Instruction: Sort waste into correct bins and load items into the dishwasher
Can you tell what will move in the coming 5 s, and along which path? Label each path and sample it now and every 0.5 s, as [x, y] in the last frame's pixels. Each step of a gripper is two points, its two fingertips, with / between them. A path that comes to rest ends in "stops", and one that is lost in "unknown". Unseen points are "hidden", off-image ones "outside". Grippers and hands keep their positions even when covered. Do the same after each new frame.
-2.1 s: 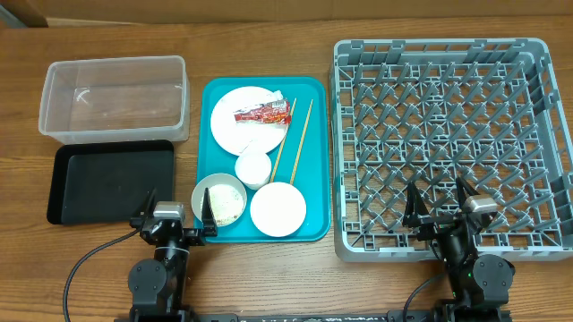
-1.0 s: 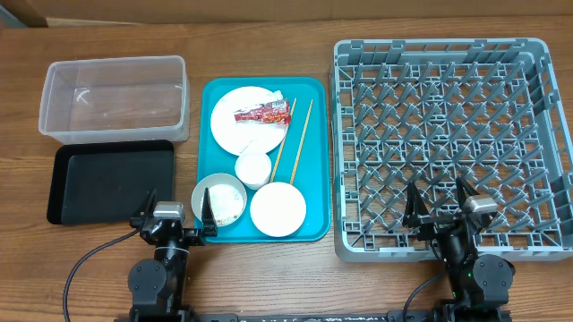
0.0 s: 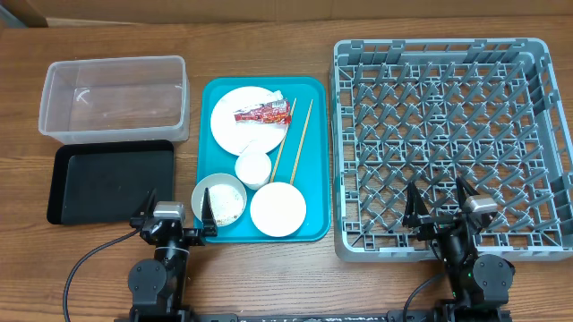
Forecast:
red foil wrapper: [263, 113] [263, 113] [263, 113] [263, 113] [263, 113] [264, 113] [266, 102] [224, 94] [119, 112] [97, 115] [96, 115]
crumpled white napkin: [258, 121] [258, 121] [258, 121] [258, 121] [258, 121] [258, 121] [259, 113] [226, 102] [141, 108] [124, 109] [124, 109]
robot's left gripper: [157, 189]/[206, 190] [157, 189]/[206, 190] [170, 183]/[218, 191] [167, 167]/[218, 179] [192, 98]/[237, 118] [237, 90]/[266, 113] [244, 114]/[257, 126] [204, 71]/[204, 71] [100, 107]/[126, 74] [135, 83]/[175, 70] [234, 161]/[263, 169]
robot's right gripper: [411, 182]/[456, 177] [416, 181]/[461, 178] [414, 180]/[460, 176] [431, 169]/[483, 163] [422, 119]/[471, 118] [394, 120]/[434, 119] stops

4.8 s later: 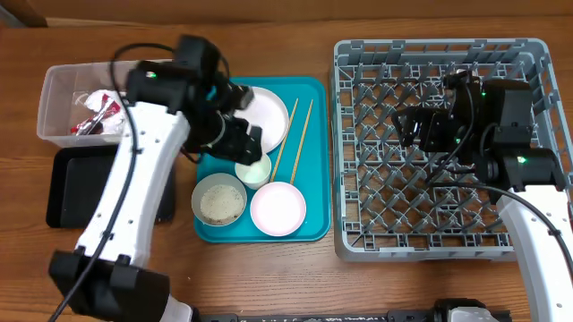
grey bowl: [219, 199] [219, 199] [219, 199] [219, 199] [219, 199] [219, 208] [215, 206] [175, 182] [132, 161] [129, 165] [132, 168]
white rice: [221, 204] [221, 204] [221, 204] [221, 204] hidden [220, 214] [217, 209] [175, 186] [131, 172] [130, 193] [136, 202]
robot's left gripper: [217, 146]/[255, 152] [228, 161]/[250, 164] [223, 185]/[244, 184] [239, 210]/[246, 211] [236, 215]/[244, 216] [242, 216]/[242, 216] [238, 209]/[238, 209] [198, 174]/[198, 174] [141, 150]/[141, 150] [119, 158]/[119, 158] [120, 163]/[119, 163]

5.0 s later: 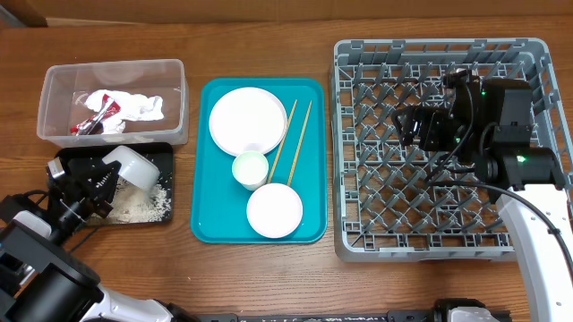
grey bowl: [132, 168] [135, 164] [175, 171] [208, 182] [215, 193] stops
white cup: [251, 170] [251, 170] [251, 170] [252, 169] [256, 168] [258, 167] [258, 167] [268, 160] [284, 132] [288, 121] [288, 117]
robot's left gripper: [120, 163]/[119, 163] [119, 161]/[119, 161] [152, 130]/[152, 130] [223, 186]/[223, 186] [232, 192]/[235, 192] [237, 185]/[252, 185] [237, 148]/[251, 150] [253, 159]/[253, 159] [266, 125]/[266, 125] [272, 113]/[272, 113] [278, 115]/[278, 115]
robot's right gripper: [393, 119]/[433, 119] [393, 119]/[433, 119] [393, 119]/[433, 119] [393, 120]/[433, 120] [393, 120]/[433, 120] [393, 120]/[433, 120] [393, 120]/[433, 120] [393, 120]/[433, 120] [343, 123]/[363, 110] [299, 142]/[303, 114] [296, 133]/[299, 114]

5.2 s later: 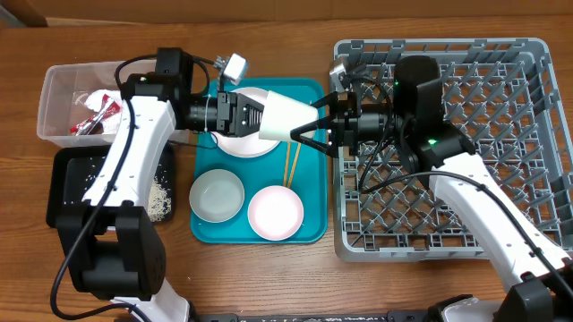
white cup: [287, 117] [319, 118] [371, 174] [378, 214] [368, 231] stops
small pale pink bowl: [276, 213] [276, 213] [276, 213] [276, 213] [276, 213] [276, 213] [276, 212] [278, 208] [356, 80] [389, 26] [383, 38]
robot's left gripper: [280, 117]/[280, 115] [267, 114]/[270, 110] [219, 122]/[243, 120] [213, 123]/[240, 121] [211, 124]/[240, 121] [189, 107]/[228, 105] [177, 96]/[218, 95] [156, 98]/[200, 97] stops
robot's right gripper: [295, 133]/[297, 115] [328, 114]/[335, 105] [372, 186]/[401, 188] [371, 219]/[402, 220] [352, 200]/[396, 203] [298, 177]/[334, 173] [290, 205]/[308, 199] [305, 204]/[305, 204] [399, 64]/[399, 64] [416, 36]/[416, 36] [397, 54]/[397, 54]

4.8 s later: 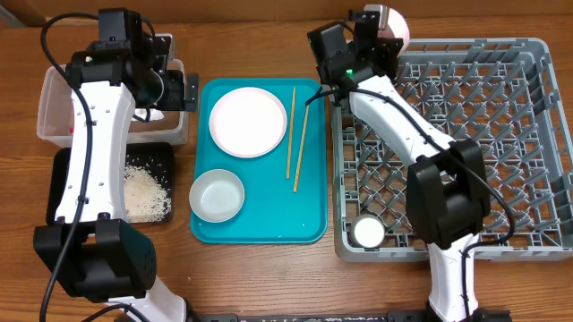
grey bowl: [217, 196] [217, 196] [217, 196] [217, 196] [217, 196] [217, 196] [219, 193] [253, 170] [361, 110] [397, 94] [384, 107]
small pale pink bowl: [385, 33] [380, 45] [358, 69] stops
robot's right gripper: [400, 47]/[400, 47] [392, 60]/[392, 60] [348, 88]/[370, 79] [308, 98]/[342, 93] [230, 183]/[253, 179] [239, 193]/[247, 192] [247, 194]/[247, 194] [288, 169]/[288, 169] [399, 123]/[399, 123] [426, 102]/[426, 102] [403, 116]/[403, 116]

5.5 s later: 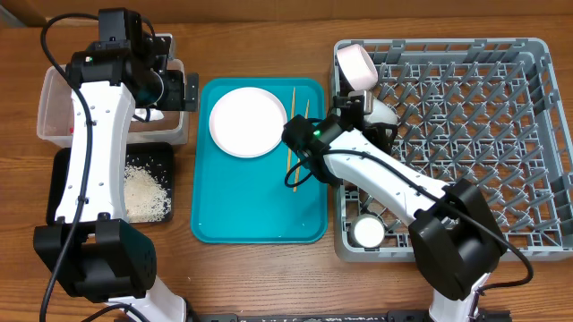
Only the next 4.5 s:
grey bowl: [372, 121] [363, 131] [360, 139] [359, 140] [359, 140] [359, 140] [359, 140] hidden [359, 140] [359, 140]
large pale pink plate: [248, 123] [248, 123] [248, 123] [248, 123] [248, 123] [248, 123] [250, 121] [261, 115] [293, 92] [396, 54]
robot's right gripper: [385, 132]/[397, 130] [352, 141]/[387, 135] [273, 116]/[317, 117] [257, 121]/[294, 123] [253, 131]/[280, 136] [264, 142]/[282, 147] [267, 146]/[279, 150] [292, 140]/[292, 140] [333, 102]/[333, 102] [443, 66]/[443, 66]

